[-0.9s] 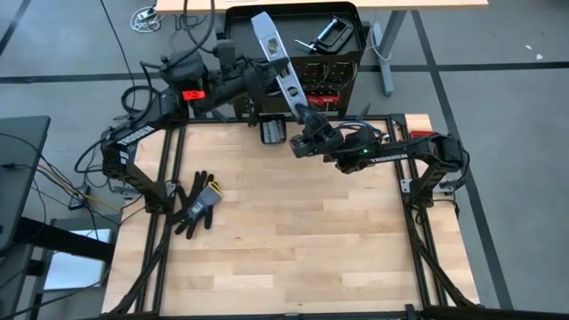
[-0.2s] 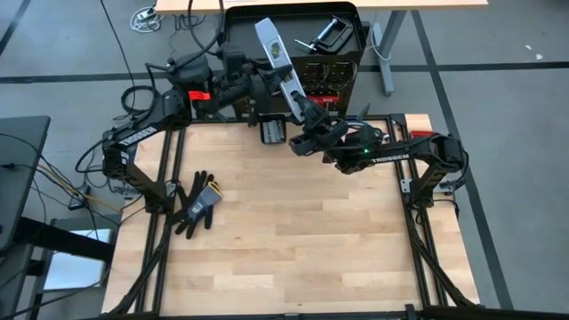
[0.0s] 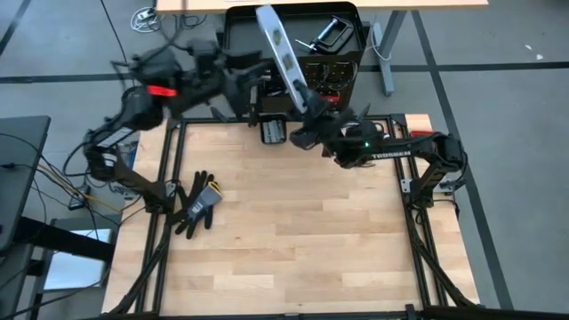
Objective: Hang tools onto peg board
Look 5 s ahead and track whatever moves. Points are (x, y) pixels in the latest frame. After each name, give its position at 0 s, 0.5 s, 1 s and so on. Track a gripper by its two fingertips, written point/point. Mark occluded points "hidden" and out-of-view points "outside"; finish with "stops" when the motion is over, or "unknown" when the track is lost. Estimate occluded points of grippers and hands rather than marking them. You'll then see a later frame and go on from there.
silver spirit level: (284, 59) (291, 23) (286, 16) (278, 22) (275, 31) stops
robot's left gripper: (263, 54)/(270, 65) (254, 110)/(256, 128) (263, 123)/(266, 141) (262, 123)/(265, 140) (260, 125)/(264, 142) (257, 127)/(261, 144) (248, 144)/(251, 160) (256, 190)/(257, 204) (242, 179)/(242, 194) (232, 179)/(231, 193) (233, 180)/(234, 193)
robot's right gripper: (297, 84)/(301, 84) (292, 28)/(295, 23) (293, 29)/(296, 25) (285, 28)/(288, 26) (284, 31)/(289, 28) (283, 36)/(294, 28) (312, 83)/(319, 68) (304, 179)/(304, 165) (335, 179)/(334, 166) (359, 180)/(358, 169) (349, 182)/(349, 177)

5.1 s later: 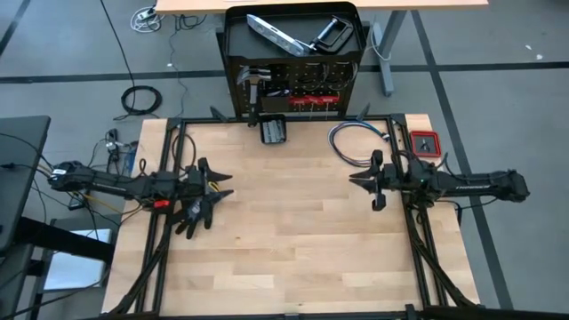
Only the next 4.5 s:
robot's left gripper: (232, 178)/(233, 191) (228, 176)/(230, 188) (230, 181)/(230, 195) (225, 185)/(224, 197) (222, 187)/(221, 197) stops

